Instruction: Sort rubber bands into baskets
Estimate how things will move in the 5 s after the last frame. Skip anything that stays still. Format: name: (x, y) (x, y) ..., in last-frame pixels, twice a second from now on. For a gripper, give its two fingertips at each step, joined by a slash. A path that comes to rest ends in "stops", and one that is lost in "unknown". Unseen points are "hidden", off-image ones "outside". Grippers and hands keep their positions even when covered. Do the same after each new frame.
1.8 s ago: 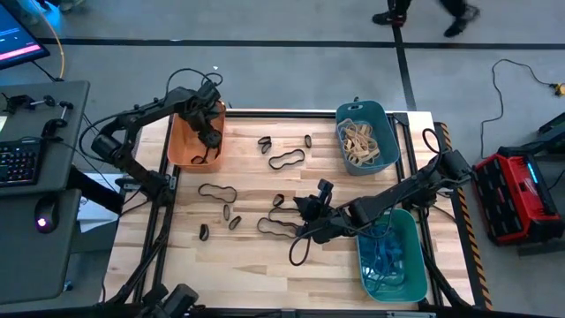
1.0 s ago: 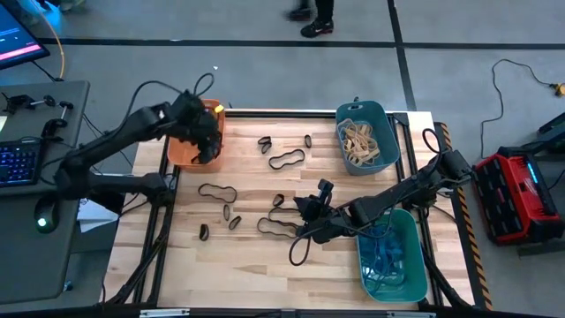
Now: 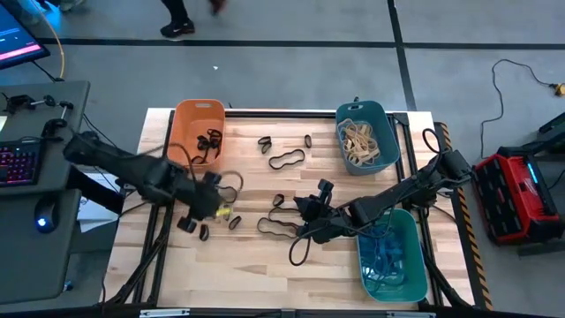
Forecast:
robot's left gripper: (219, 205)/(214, 215) (212, 224)/(206, 232) (212, 225)/(206, 232) (209, 227)/(207, 230) (215, 219)/(215, 219) (220, 176)/(220, 176) (207, 137)/(207, 137) (199, 127)/(199, 127) (201, 127)/(201, 127) (203, 136)/(203, 136) (203, 130)/(205, 134)

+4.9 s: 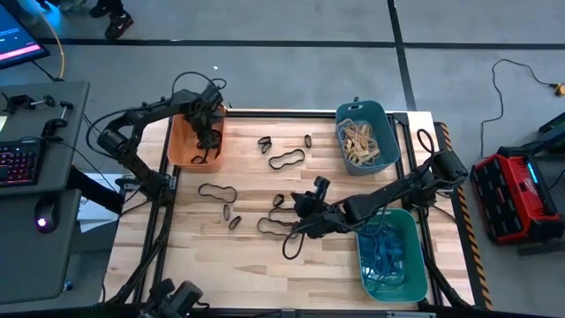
robot's left gripper: (203, 133)/(205, 135) (204, 120)/(208, 127) (241, 132)/(243, 139) (259, 147)/(262, 154) (261, 144)/(266, 153) (263, 145)/(268, 153) (266, 147)/(266, 148) (250, 136)/(250, 136) (215, 131)/(215, 131) (199, 136)/(199, 136) (202, 141)/(202, 142)

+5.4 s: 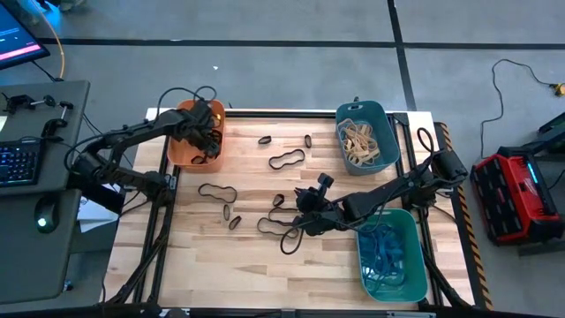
robot's left gripper: (205, 143)/(205, 144) (203, 136)/(208, 141) (220, 131)/(223, 135) (244, 138)/(245, 140) (254, 139)/(256, 142) (257, 139)/(261, 147) (263, 136)/(266, 144) (262, 140)/(264, 146) (263, 141)/(263, 141) (241, 138)/(241, 138) (206, 138)/(206, 138)

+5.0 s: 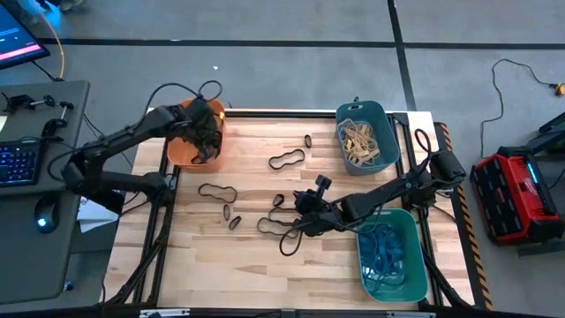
robot's left gripper: (206, 138)/(206, 138) (200, 142)/(200, 142) (202, 146)/(203, 147) (206, 137)/(210, 143) (218, 139)/(222, 147) (242, 172)/(243, 181) (260, 197)/(260, 206) (270, 207)/(268, 216) (274, 210)/(273, 219) (278, 210)/(276, 218) (280, 209)/(278, 219)
robot's right gripper: (294, 193)/(295, 192) (294, 193)/(295, 192) (294, 193)/(295, 192) (294, 194)/(294, 194) (287, 193)/(290, 187) (288, 204)/(292, 195) (293, 215)/(296, 206) stops

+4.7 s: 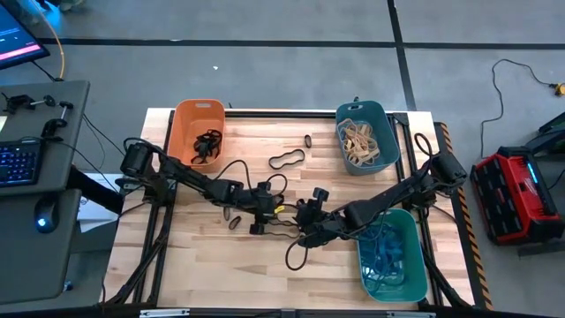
large black rubber band: (286, 216) (286, 216) (286, 216) (289, 211) (287, 211) (278, 207) (269, 204) (256, 182) (230, 138) (210, 131) (208, 134)
robot's left gripper: (278, 209)/(277, 219) (280, 208)/(279, 219) (279, 210)/(278, 214) (272, 204)/(272, 204) (276, 209)/(274, 216) (279, 209)/(276, 215) (273, 211)/(273, 211) (257, 177)/(257, 177) (213, 132)/(213, 132) (194, 119)/(194, 119) (195, 129)/(195, 129)

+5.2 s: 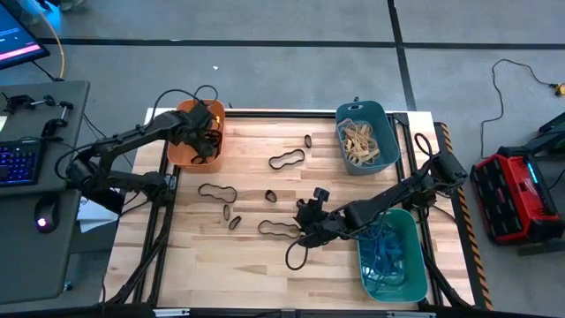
robot's left gripper: (197, 137)/(198, 139) (203, 133)/(207, 139) (221, 158)/(222, 167) (228, 199)/(225, 208) (237, 215)/(233, 223) (238, 212)/(235, 220) (239, 215)/(238, 215) (240, 192)/(240, 192) (212, 152)/(212, 152) (203, 138)/(203, 138) (201, 135)/(201, 135)
robot's right gripper: (294, 217)/(297, 207) (294, 216)/(297, 207) (294, 216)/(297, 207) (294, 216)/(297, 207) (294, 216)/(297, 207) (294, 216)/(297, 207) (294, 216)/(297, 207) (305, 202)/(305, 201) (297, 196)/(297, 196) stops

